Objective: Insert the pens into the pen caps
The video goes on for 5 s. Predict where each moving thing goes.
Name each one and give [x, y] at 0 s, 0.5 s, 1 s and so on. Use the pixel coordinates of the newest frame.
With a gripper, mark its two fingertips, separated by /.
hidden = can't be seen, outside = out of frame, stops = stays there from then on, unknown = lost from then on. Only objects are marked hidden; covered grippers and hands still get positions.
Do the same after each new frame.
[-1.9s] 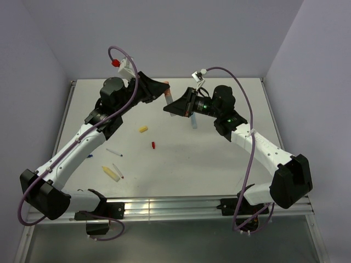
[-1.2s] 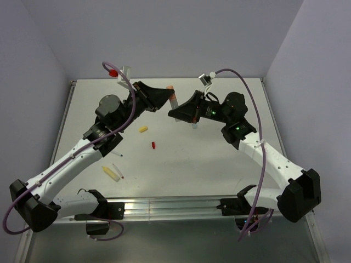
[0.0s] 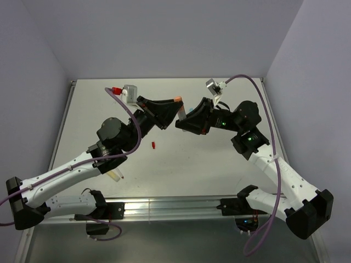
orange-capped highlighter: [182, 114] [185, 115] [180, 101] [181, 111] [183, 119] stops
robot's left gripper: [180, 102]/[183, 103] [179, 102]/[181, 102] [176, 85]/[179, 85] [180, 101]/[183, 101] [181, 112]/[183, 111] [179, 113]/[185, 111] [166, 108]/[173, 106] [121, 145]/[125, 141] [105, 167]/[110, 161] [101, 168]/[105, 162] [102, 170]/[106, 164]
robot's right gripper: [176, 122]/[176, 121] [176, 123]/[176, 121] [186, 116]/[194, 114] [198, 120]/[209, 120] [201, 120]/[212, 121] [201, 120]/[213, 121] [202, 120]/[214, 120] [200, 123]/[211, 123] [199, 126]/[210, 125] stops

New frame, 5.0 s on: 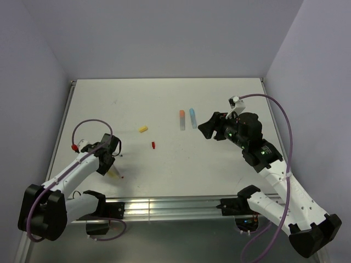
yellow highlighter: [111, 174] [111, 174] [111, 174] [111, 172] [112, 162] [121, 139] [159, 121] [172, 119] hidden hidden hidden
robot's left gripper: [102, 170]/[106, 164] [103, 170]/[107, 165] [104, 171]/[108, 166] [105, 171]/[107, 167] [104, 161]/[107, 158] [115, 130]/[118, 127] [154, 114]/[158, 112] [167, 112]/[171, 109] [177, 112]/[180, 110] [179, 111]/[183, 109] [179, 112]/[183, 110]
robot's right gripper: [199, 126]/[210, 125] [199, 126]/[211, 125] [199, 126]/[211, 126] [199, 127]/[211, 126] [199, 127]/[211, 126] [190, 130]/[200, 127] [175, 131]/[183, 127] [172, 125]/[181, 122] [173, 124]/[181, 121] [176, 123]/[180, 122] [179, 123]/[181, 123]

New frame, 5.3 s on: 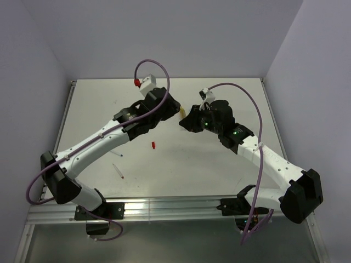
yellow cap: hidden [143, 129] [143, 129] [143, 129] [143, 129] [143, 129] [142, 130] [141, 130] [141, 130] [142, 125] [151, 102]
robot's left gripper: [171, 107]/[178, 103] [140, 107]/[147, 103] [140, 116]/[148, 116] [138, 119]/[148, 121] [138, 124]/[148, 126] [138, 126]/[147, 129] [139, 127]/[146, 129] [140, 127]/[146, 128] [138, 129]/[145, 129] [140, 129]/[143, 129] [150, 111]/[154, 110]

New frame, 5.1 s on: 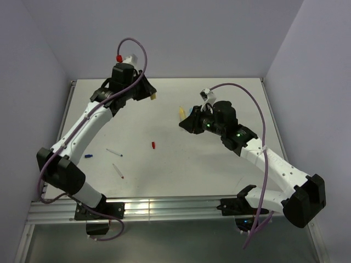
yellow highlighter: [184, 117] [171, 114] [164, 113] [162, 115] [162, 115] [163, 114] [166, 114] [173, 115] [181, 120] [185, 124] [186, 126]
yellow cap: [153, 95] [151, 96] [150, 99] [153, 99] [157, 101] [159, 103] [163, 105] [170, 106] [179, 111] [183, 115] [183, 117]
robot's left gripper: [152, 92]/[155, 91] [150, 96]/[153, 94] [148, 94]/[150, 92] [151, 94]/[153, 92] [155, 97]/[158, 95] [158, 99]/[161, 97] [162, 100]/[165, 99] [169, 102]/[171, 101] [177, 106]/[181, 105] [178, 110]/[182, 110] [180, 114]/[184, 113]
robot's right gripper: [179, 124]/[181, 124] [167, 119]/[169, 118] [162, 120]/[164, 119] [159, 123]/[161, 122] [160, 122]/[162, 121] [161, 121]/[163, 121] [165, 120]/[167, 120] [170, 121]/[173, 121] [178, 125]/[180, 124] [180, 129]/[182, 127] [181, 131]/[183, 129]

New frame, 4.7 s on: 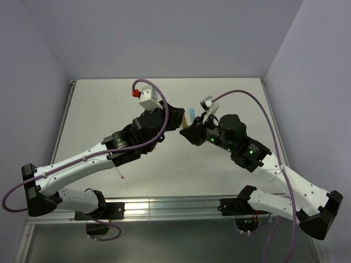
yellow highlighter: [185, 125] [186, 127] [186, 129] [186, 129] [184, 125] [172, 113] [170, 121] stops
yellow cap: [183, 116] [183, 118] [184, 120] [183, 120] [182, 114] [171, 105] [170, 113] stops
robot's left gripper: [179, 112]/[183, 111] [180, 114]/[184, 114] [181, 118]/[185, 118] [180, 117]/[184, 116] [178, 105]/[182, 105] [167, 100]/[171, 99] [168, 111]/[171, 110] [166, 111]/[172, 111] [158, 108]/[166, 107] [144, 132]/[150, 131] [137, 141]/[144, 139]
robot's right gripper: [181, 130]/[183, 128] [182, 131]/[184, 130] [182, 134]/[184, 133] [182, 134]/[184, 133] [183, 119]/[191, 114] [191, 120]/[201, 116] [192, 121]/[203, 118] [193, 121]/[204, 118] [191, 122]/[203, 118] [189, 125]/[200, 121] [179, 129]/[188, 127]

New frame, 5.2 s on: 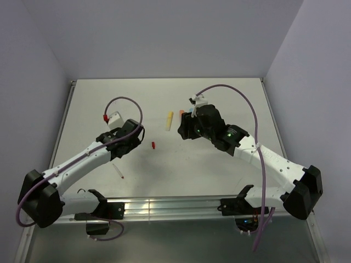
thin white pen with red tip: [118, 171] [118, 171] [118, 171] [119, 170] [134, 156] [163, 130] [173, 129] hidden hidden [182, 123] [185, 123]
robot's left gripper: [128, 144]/[135, 140] [112, 163]/[117, 157] [113, 167]/[118, 162] [115, 167]/[116, 166] [131, 147]/[131, 147] [161, 122]/[161, 122] [171, 120]/[171, 120] [175, 122]/[175, 122] [176, 121]/[179, 119] [150, 111]/[158, 106] [144, 132]/[152, 129]
robot's right gripper: [179, 130]/[188, 128] [181, 129]/[191, 126] [182, 129]/[191, 127] [182, 130]/[191, 127] [173, 136]/[181, 132] [168, 140]/[174, 136] [168, 135]/[174, 132] [171, 132]/[175, 130] [175, 130]/[176, 130] [179, 129]/[179, 129] [182, 128]/[183, 128]

